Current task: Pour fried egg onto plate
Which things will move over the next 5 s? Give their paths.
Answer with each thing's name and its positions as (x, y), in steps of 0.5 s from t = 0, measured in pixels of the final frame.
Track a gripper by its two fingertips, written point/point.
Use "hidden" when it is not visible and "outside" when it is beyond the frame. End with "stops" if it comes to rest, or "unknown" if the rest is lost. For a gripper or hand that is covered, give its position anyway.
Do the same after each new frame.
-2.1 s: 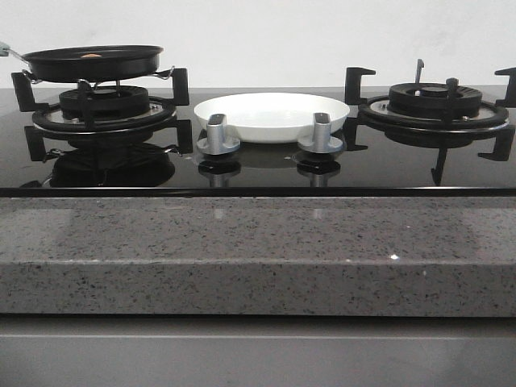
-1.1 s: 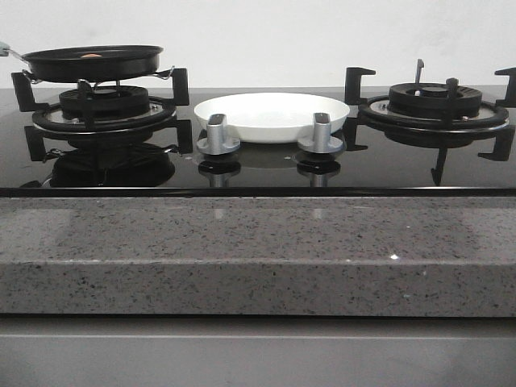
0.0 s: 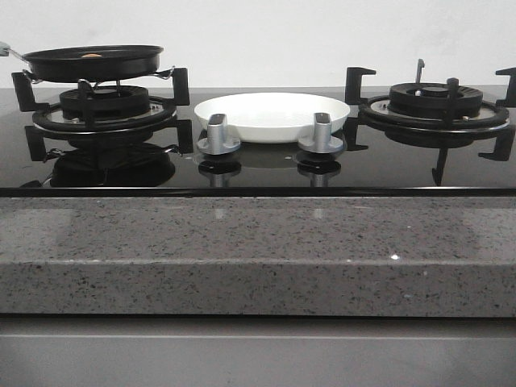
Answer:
white plate: (272, 117) (272, 117) (272, 117) (272, 117) (272, 117) (272, 117) (272, 117) (272, 117) (272, 117) (272, 116) (265, 92)
robot's right gripper: outside outside outside outside outside outside outside (371, 52)/(406, 57) (345, 88)/(374, 93) (334, 106)/(355, 110) (335, 105)/(337, 105)

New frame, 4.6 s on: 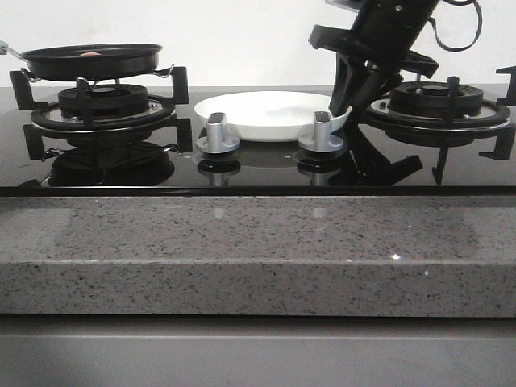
white plate: (272, 116) (264, 85) (255, 55) (250, 39) (259, 76) (266, 105) stops
black frying pan: (91, 63) (91, 63) (91, 63) (91, 63) (91, 63) (91, 63) (91, 63) (91, 63) (91, 63) (94, 60) (109, 52)
fried egg: (91, 57) (91, 57) (91, 57) (91, 57) (91, 57) (91, 57) (91, 57) (91, 57) (91, 57) (95, 55) (111, 49)
robot's right gripper: (337, 109)/(351, 111) (334, 94)/(336, 95) (321, 9)/(324, 10) (344, 33)/(346, 34) (350, 78)/(353, 78) stops

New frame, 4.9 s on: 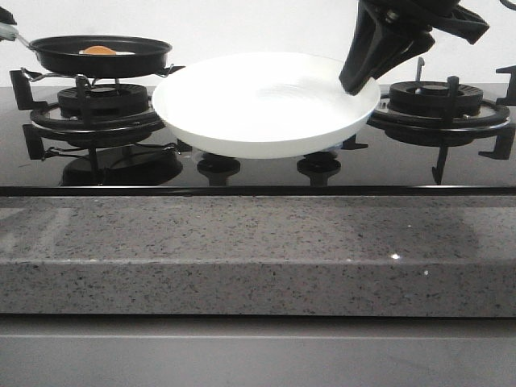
black frying pan: (99, 56) (142, 38) (185, 21) (221, 7) (229, 11) (215, 12) (172, 11) (129, 10) (96, 18) (95, 45) (100, 57)
fried egg: (101, 52) (145, 36) (189, 21) (227, 10) (238, 16) (225, 18) (238, 47) (250, 76) (259, 96) stops

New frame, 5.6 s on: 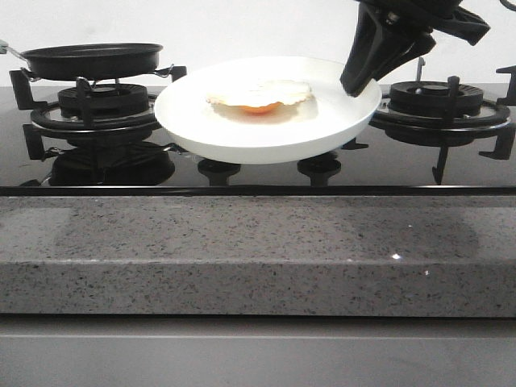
white plate: (268, 110) (268, 110) (268, 110) (268, 110) (281, 16) (268, 63) (259, 108) (258, 116) stops
fried egg: (259, 96) (259, 96) (259, 96) (259, 96) (276, 5) (264, 57) (256, 102) (255, 110) stops
robot's right gripper: (351, 80)/(354, 80) (351, 80)/(354, 80) (351, 80)/(354, 80) (351, 80)/(354, 80) outside (337, 45)/(339, 46) (327, 99)/(329, 100) (320, 87)/(341, 94) outside outside outside

